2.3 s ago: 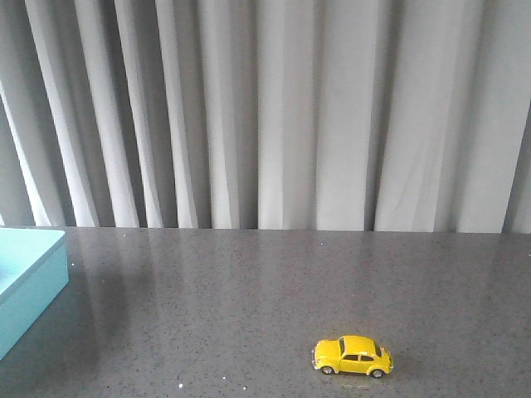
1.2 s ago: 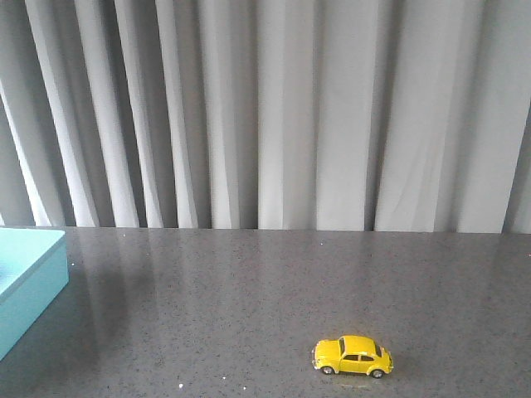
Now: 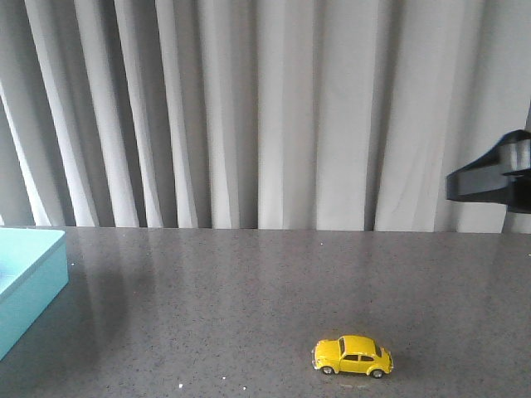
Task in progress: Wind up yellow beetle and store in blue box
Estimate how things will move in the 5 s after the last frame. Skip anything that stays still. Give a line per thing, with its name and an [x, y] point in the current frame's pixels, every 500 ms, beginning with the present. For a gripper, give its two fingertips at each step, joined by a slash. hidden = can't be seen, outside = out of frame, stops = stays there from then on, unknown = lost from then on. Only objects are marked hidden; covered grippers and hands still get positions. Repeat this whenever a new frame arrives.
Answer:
yellow toy beetle car: [353, 357] [353, 357] [352, 357] [351, 357] [357, 357] [386, 358] [416, 359] [460, 357] [502, 357] [517, 357] [368, 354]
robot's right gripper: [460, 198]/[506, 204] [368, 294]/[413, 296] [357, 325]/[399, 327] [354, 336]/[394, 339] [358, 340]/[392, 343] [388, 346]/[420, 342] [421, 346]/[454, 343] [466, 348]/[500, 346] [513, 348]/outside [529, 318]/outside outside

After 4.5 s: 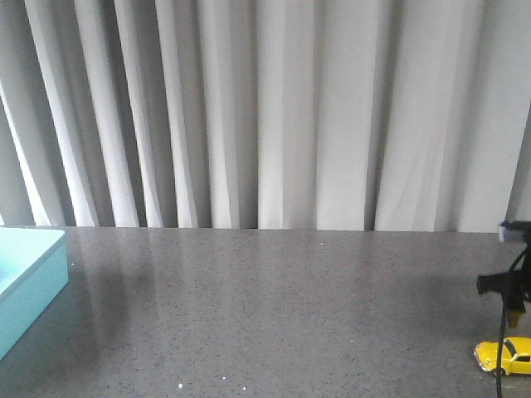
yellow toy beetle car: [517, 357] [368, 354] [220, 352] [73, 350] stops
robot's left gripper: outside outside outside outside outside outside outside outside outside outside [15, 174]/[35, 197]
robot's right gripper: [529, 318]/outside outside outside outside outside stops

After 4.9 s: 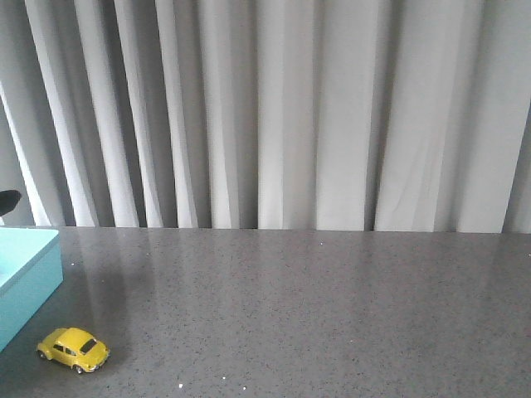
yellow toy beetle car: [73, 350] [73, 350] [73, 350] [73, 350] [73, 350] [73, 350] [78, 344] [93, 337] [106, 316] [113, 303] hidden
robot's left gripper: outside/[12, 194] [50, 248]/[58, 271] [58, 289]/[62, 311] [68, 280]/[73, 301] [65, 282]/[73, 317] [70, 304]/[75, 340] [82, 331]/[84, 366] [103, 327]/[105, 356] [116, 322]/[120, 344] [108, 257]/[117, 278] outside/[2, 189]

